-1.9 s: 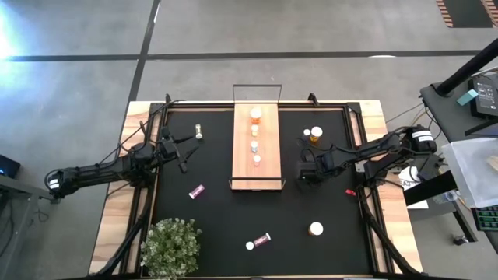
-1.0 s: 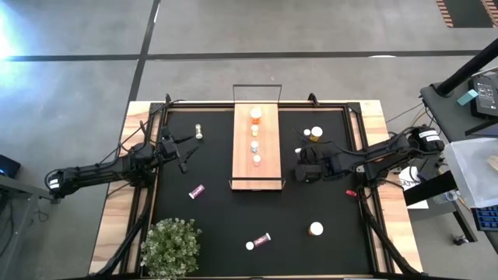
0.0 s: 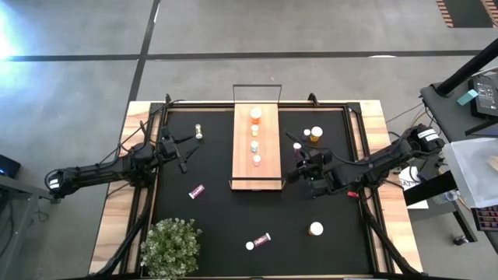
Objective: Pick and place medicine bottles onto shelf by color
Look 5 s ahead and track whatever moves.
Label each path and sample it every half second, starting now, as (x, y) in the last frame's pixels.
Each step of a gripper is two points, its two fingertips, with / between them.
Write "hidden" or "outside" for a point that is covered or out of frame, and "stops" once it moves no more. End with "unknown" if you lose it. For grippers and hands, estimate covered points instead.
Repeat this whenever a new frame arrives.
small pink bottle with white cap: (298, 151) (294, 145) (289, 138) (286, 136) (286, 141) (284, 143) (280, 144) (276, 144) (274, 143) (272, 145) (270, 147)
right gripper: (295, 153)/(300, 149) (290, 148)/(295, 144) (285, 143)/(290, 138) (282, 142)/(286, 136) (282, 145)/(286, 141) (280, 147)/(284, 143) (276, 148)/(280, 143) (272, 147)/(276, 143) (269, 145)/(274, 141) (268, 149)/(272, 144) (266, 151)/(271, 145)

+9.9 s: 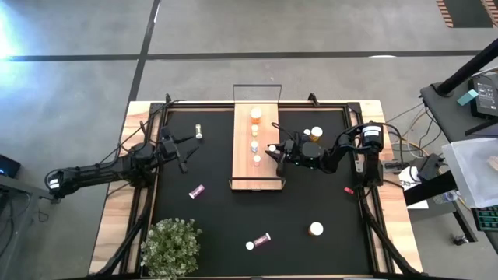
right gripper: (264, 151)/(267, 145) (263, 150)/(265, 145) (263, 150)/(265, 145) (263, 150)/(266, 144) (262, 150)/(267, 140) (267, 145)/(272, 134) (286, 136)/(294, 124) (295, 138)/(302, 126) (300, 142)/(307, 128) (305, 142)/(310, 129) (307, 140)/(309, 127)

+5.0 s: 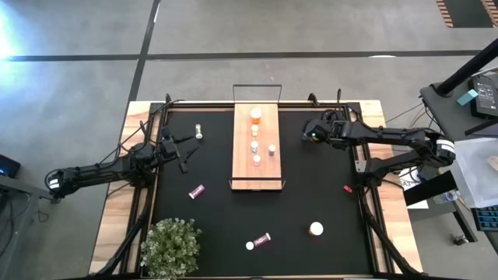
orange bottle with white cap: (315, 135) (315, 135) (315, 135) (315, 135) (315, 135) (315, 134) (313, 132) (304, 124) (294, 121) (284, 120) (280, 121)
right gripper: (307, 140)/(309, 127) (309, 137)/(307, 125) (315, 134)/(308, 124) (318, 134)/(308, 126) (319, 135)/(308, 128) (319, 134)/(310, 129) (316, 133)/(309, 127) (306, 126)/(301, 119) (294, 124)/(293, 116) (282, 123)/(286, 115) (277, 124)/(282, 116)

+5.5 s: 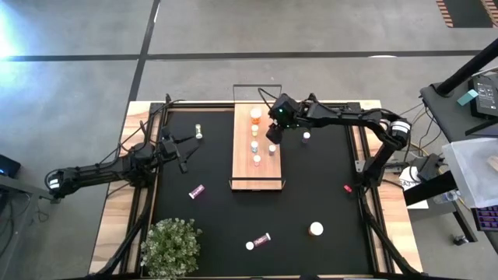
right gripper: (272, 124)/(278, 117) (268, 123)/(274, 116) (267, 122)/(274, 115) (266, 122)/(274, 114) (265, 122)/(274, 113) (266, 122)/(276, 112) (274, 125)/(283, 113) (284, 133)/(293, 118) (282, 138)/(289, 121) (274, 131)/(282, 116) (270, 126)/(278, 114)

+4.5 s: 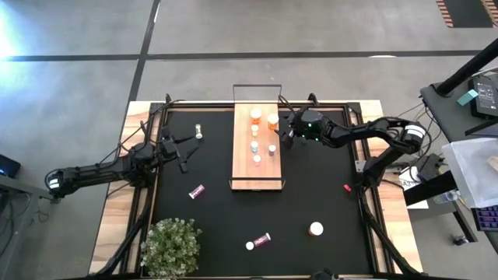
right gripper: (274, 131)/(282, 116) (270, 126)/(278, 114) (265, 122)/(274, 111) (265, 119)/(272, 110) (264, 118)/(270, 110) (263, 118)/(269, 110) stops

